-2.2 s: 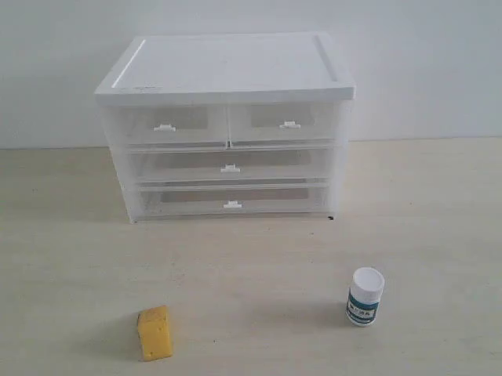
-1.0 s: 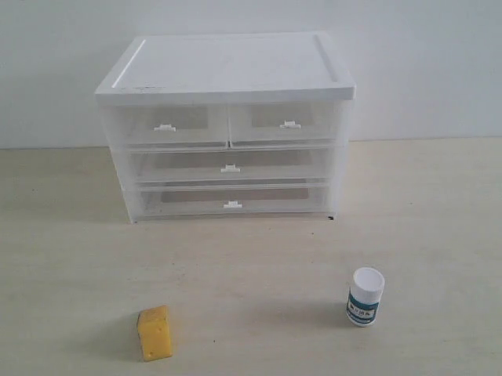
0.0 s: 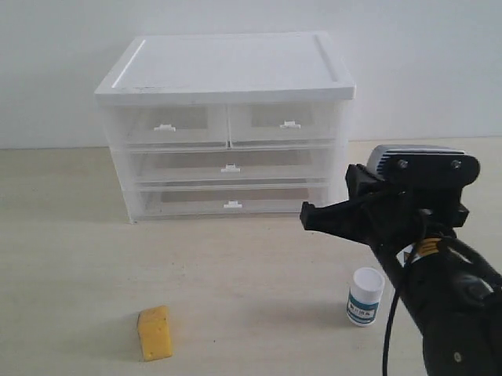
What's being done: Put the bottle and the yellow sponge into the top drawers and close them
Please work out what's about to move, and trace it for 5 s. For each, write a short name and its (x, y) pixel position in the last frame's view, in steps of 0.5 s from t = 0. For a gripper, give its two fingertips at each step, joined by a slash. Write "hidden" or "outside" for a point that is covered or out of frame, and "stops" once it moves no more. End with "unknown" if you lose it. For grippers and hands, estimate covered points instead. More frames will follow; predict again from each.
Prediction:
small clear plastic drawer: (284, 123) (284, 123) (284, 123) (284, 123) (284, 123) (284, 123) (285, 127) (290, 140) (298, 159) (303, 167) (304, 168)
robot's right gripper: (354, 172)/(355, 172) (282, 164)/(322, 161) (264, 139)/(310, 138) (268, 133)/(312, 134) (278, 122)/(322, 125) (282, 127)/(303, 127) (275, 131)/(296, 129) (284, 154)/(307, 151) (286, 184)/(312, 181) (284, 197)/(322, 193) (258, 244)/(318, 230)

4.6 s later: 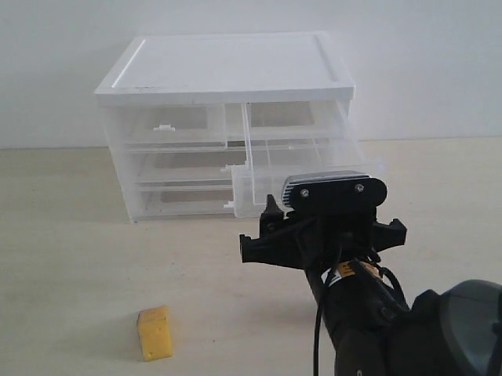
white bottle with teal label: hidden (366, 297) hidden hidden (366, 297) (366, 297) (362, 295) (353, 281) (311, 200) (304, 93) (300, 95)
robot's right gripper: (273, 200)/(329, 194) (256, 254)/(308, 238) (252, 296)/(253, 295) (360, 289)/(362, 287) (345, 310)/(392, 271) (340, 321)/(383, 284) (348, 308)/(369, 290) (343, 292)/(365, 273) (298, 212)/(323, 191) (294, 100)/(318, 80) (294, 103)/(307, 82)

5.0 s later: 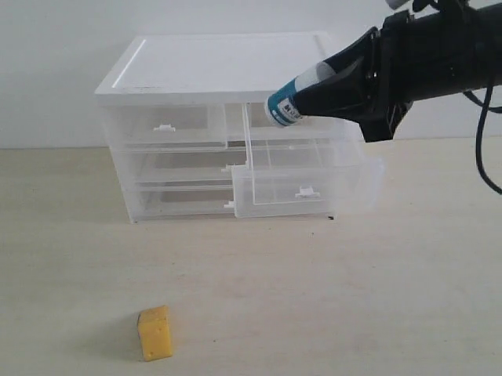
white bottle with teal label: (300, 95) (290, 116) (283, 138) (297, 166) (304, 179) (304, 179) (304, 179) hidden hidden hidden hidden
small clear plastic drawer: (304, 168) (302, 168) (300, 168) (300, 168) (300, 168) (300, 168) (300, 168) (300, 168) (299, 168) (296, 164) (291, 157)
robot's right gripper: (294, 103)/(307, 82) (267, 126)/(274, 107) (277, 139)/(286, 122) (281, 140)/(300, 114) (312, 102)/(322, 94) (341, 84)/(341, 84) (334, 142)/(334, 141) (323, 208)/(324, 208) (304, 201)/(304, 201) (281, 187)/(281, 187) (280, 162)/(280, 162)

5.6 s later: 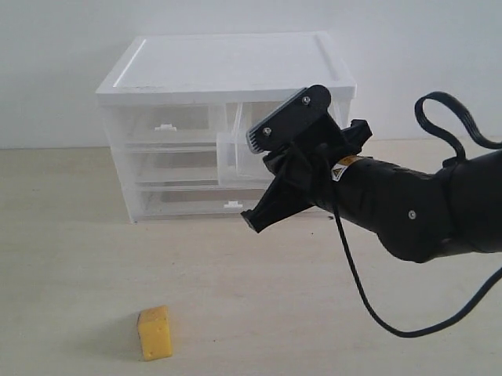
white bottle with teal label: hidden (294, 159) hidden hidden (301, 159) hidden hidden (303, 162) (310, 178) stops
small clear plastic drawer: (285, 148) (287, 151) (286, 148) (289, 149) (291, 151) (292, 152) (292, 152) (294, 154) (302, 167) stops
robot's right gripper: (281, 160)/(282, 159) (293, 200)/(294, 200) (271, 175)/(271, 175) (285, 173)/(285, 173) (289, 197)/(289, 196) (267, 164)/(282, 111) (249, 171)/(261, 131) (255, 162)/(255, 157) (264, 180)/(264, 177) (264, 187)/(264, 163) (274, 126)/(294, 91)

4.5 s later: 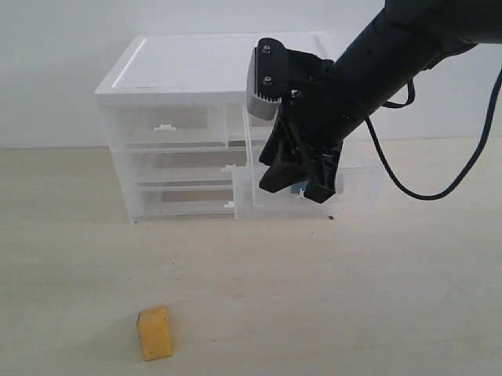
white bottle with teal label: (312, 179) (312, 179) (312, 179) (305, 154) (296, 118) stops
small clear plastic drawer: (304, 168) (303, 168) (303, 168) (294, 147) (284, 124) stops
robot's right gripper: (264, 187)/(264, 163) (274, 126)/(294, 91) (324, 222)/(325, 221) (303, 158)/(303, 157) (298, 118)/(298, 118) (295, 117)/(296, 116) (340, 187)/(341, 186) (481, 160)/(481, 160) outside outside outside

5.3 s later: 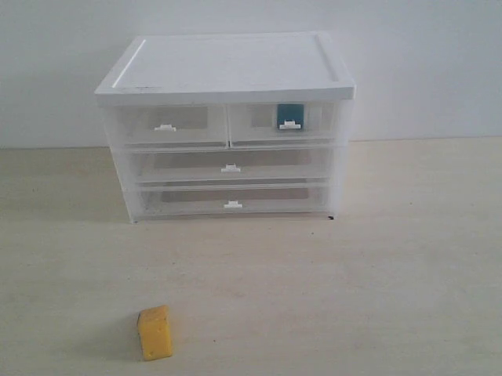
robot's left gripper: outside outside outside outside outside outside outside outside (46, 85)/(49, 85) (122, 142)/(125, 143) (143, 153)/(180, 159)

